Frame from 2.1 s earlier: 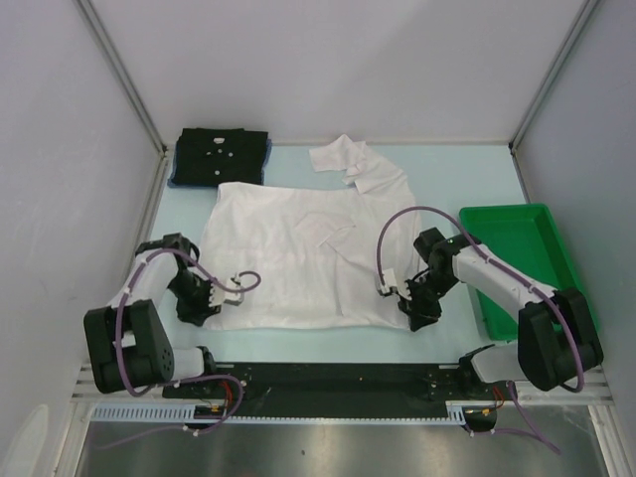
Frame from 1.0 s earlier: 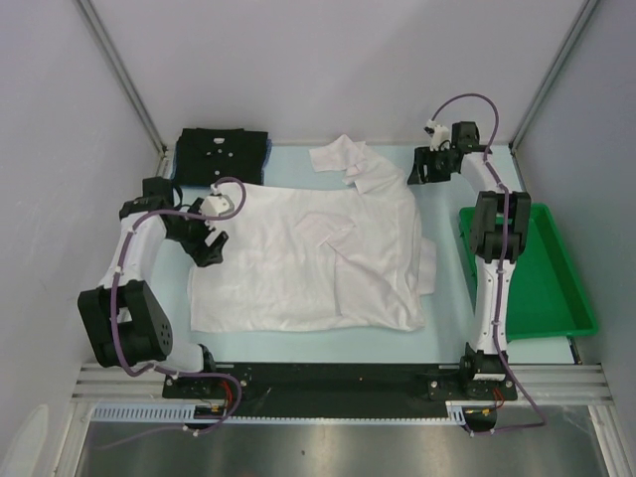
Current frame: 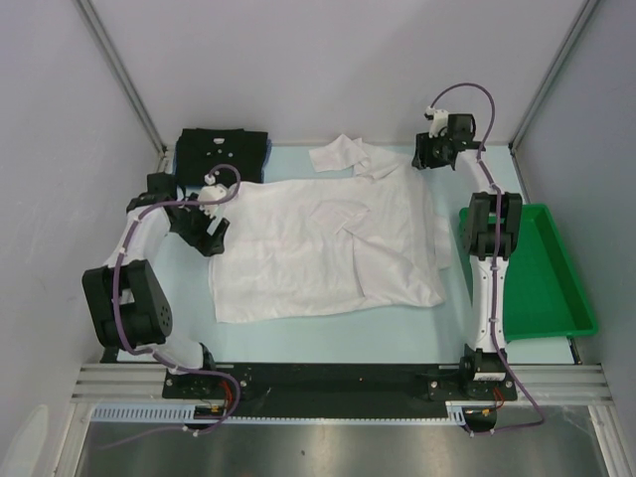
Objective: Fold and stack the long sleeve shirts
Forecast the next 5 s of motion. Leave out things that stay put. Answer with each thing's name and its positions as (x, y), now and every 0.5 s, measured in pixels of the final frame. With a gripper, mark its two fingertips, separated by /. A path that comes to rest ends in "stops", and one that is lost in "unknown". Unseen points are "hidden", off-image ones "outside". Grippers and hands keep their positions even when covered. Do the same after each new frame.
robot's left gripper: (205, 233)/(224, 250) (229, 248)/(246, 266) (223, 233)/(246, 249) (221, 234)/(244, 250) (235, 189)/(257, 212) (298, 188)/(314, 222) (316, 208)/(318, 212) (315, 201)/(315, 201) (319, 200)/(321, 198) (296, 195)/(314, 184) (295, 182)/(308, 216)
robot's right gripper: (412, 164)/(425, 162) (369, 190)/(381, 176) (330, 234)/(337, 218) (334, 222)/(334, 222) (340, 187)/(340, 187) (331, 203)/(331, 203) (327, 200)/(327, 200) (346, 195)/(356, 180) (322, 223)/(334, 201) (338, 201)/(338, 201) (346, 213)/(346, 213)

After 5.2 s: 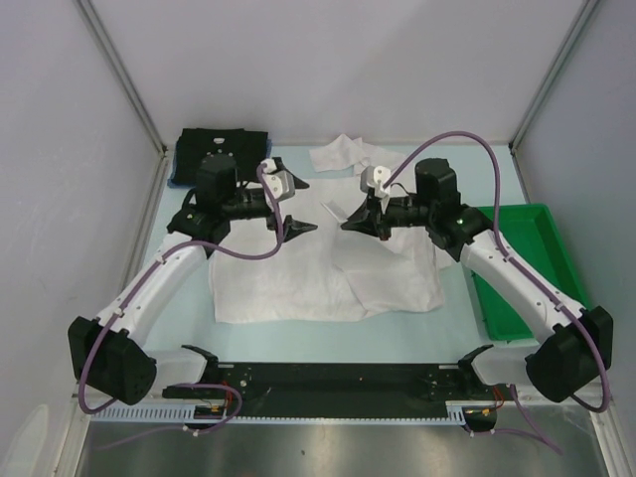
white long sleeve shirt: (329, 240) (329, 240) (329, 240) (329, 239) (332, 238) (332, 238) (333, 236) (336, 231) (340, 218) stops
robot's left gripper: (310, 187)/(317, 225) (332, 215)/(332, 220) (338, 192)/(338, 192) (333, 198)/(334, 209) (245, 298)/(247, 316) (225, 318)/(226, 334) (226, 318)/(226, 318) (225, 287)/(225, 287) (227, 263)/(227, 263) (233, 251)/(233, 251) (231, 248)/(231, 248)
robot's right gripper: (342, 225)/(342, 225) (342, 235)/(342, 235) (338, 241)/(347, 209) (340, 210)/(340, 210) (376, 207)/(376, 207) (392, 216)/(392, 216) (404, 205)/(404, 205) (409, 167)/(409, 167) (400, 112)/(400, 112) (384, 102)/(384, 102) (373, 106)/(373, 106)

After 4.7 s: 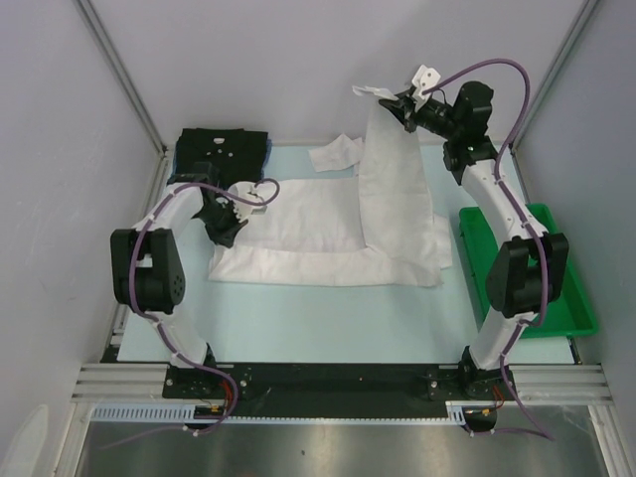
robot's left gripper: (231, 246)/(231, 246) (230, 250)/(230, 250) (226, 253)/(226, 253) (225, 245)/(231, 252) (248, 161)/(270, 171) (291, 146)/(305, 180) (316, 164)/(316, 164) (309, 162)/(309, 162) (308, 160)/(308, 160) (303, 159)/(303, 159) (288, 180)/(288, 180)
robot's right gripper: (380, 100)/(380, 100) (365, 109)/(365, 109) (351, 103)/(351, 103) (350, 132)/(350, 132) (333, 153)/(333, 153) (328, 173)/(328, 173) (326, 186)/(326, 179) (401, 212)/(414, 194) (422, 268)/(434, 259) (433, 265)/(433, 265) (433, 260)/(442, 255)

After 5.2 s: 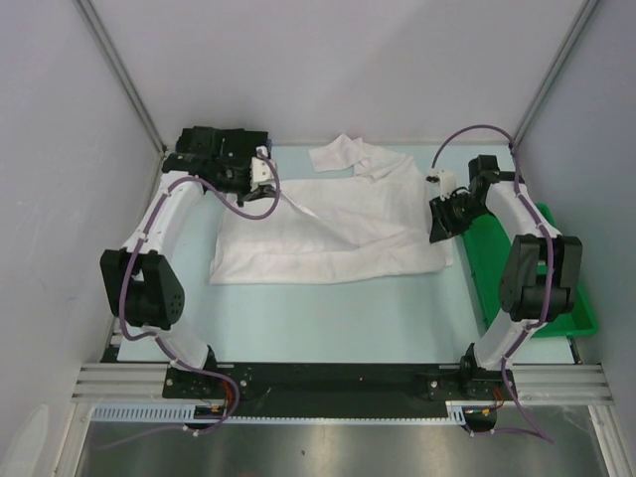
white long sleeve shirt: (332, 222) (332, 223) (332, 223) (332, 223) (331, 227) (329, 240) (327, 246) stops
robot's left gripper: (277, 194)/(277, 194) (256, 225)/(256, 225) (240, 221)/(237, 234) (227, 259)/(226, 276) (225, 277)/(225, 278) (216, 293)/(216, 293) (210, 287)/(208, 308) (206, 151)/(227, 171) (216, 151)/(235, 165) (224, 179)/(235, 194) (229, 185)/(236, 198)
robot's right gripper: (430, 241)/(434, 238) (417, 265)/(419, 264) (416, 265)/(418, 264) (429, 262)/(439, 258) (432, 271)/(432, 271) (436, 285)/(436, 285) (431, 294)/(443, 285) (414, 182)/(430, 178) (399, 169)/(412, 169) (393, 176)/(403, 175) (401, 177)/(413, 175)

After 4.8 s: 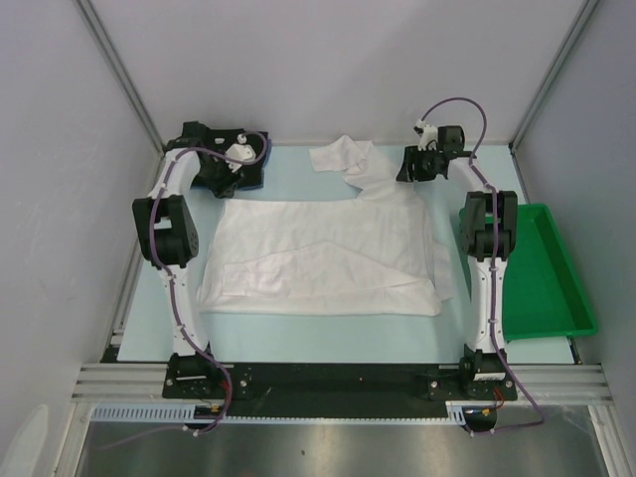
white long sleeve shirt: (327, 246) (327, 246) (327, 246) (327, 246) (327, 246) (327, 246) (327, 246) (327, 252) (327, 257) stops
robot's left gripper: (226, 183)/(234, 196) (231, 190)/(239, 206) (231, 188)/(240, 206) (234, 181)/(243, 201) (233, 200)/(236, 208) (233, 205)/(233, 205) (227, 201)/(227, 201) (220, 221)/(220, 221) (221, 241)/(221, 241) (219, 246)/(219, 246) (216, 248)/(216, 248)
robot's right gripper: (398, 179)/(410, 178) (403, 175)/(414, 173) (401, 182)/(410, 179) (405, 182)/(405, 182) (400, 180)/(400, 180) (406, 170)/(406, 170) (411, 176)/(411, 176) (417, 196)/(417, 196) (417, 232)/(417, 232) (419, 240)/(419, 240) (416, 247)/(416, 247)

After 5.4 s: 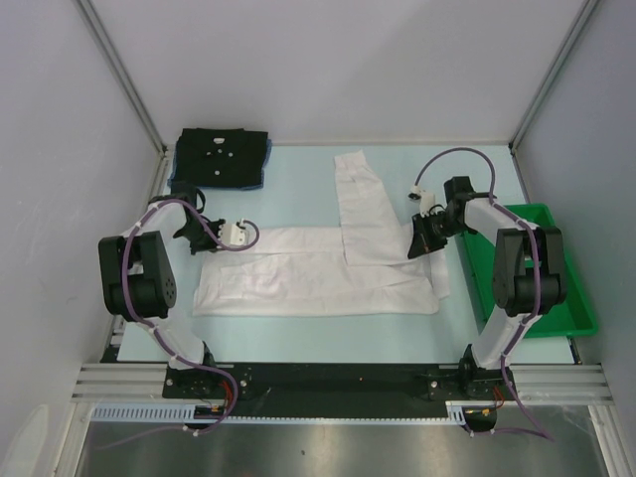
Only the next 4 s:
robot's left gripper: (216, 251)/(216, 251) (215, 251)/(215, 251) (212, 208)/(216, 236) (203, 181)/(220, 208) (199, 188)/(219, 213) (195, 179)/(217, 205) (249, 149)/(268, 173) (298, 149)/(313, 176) (321, 181)/(323, 187)
robot's right gripper: (409, 256)/(409, 256) (406, 266)/(406, 266) (404, 211)/(420, 206) (368, 178)/(385, 172) (361, 170)/(373, 165) (365, 174)/(365, 174) (354, 164)/(354, 164) (337, 177)/(337, 177) (336, 190)/(336, 190)

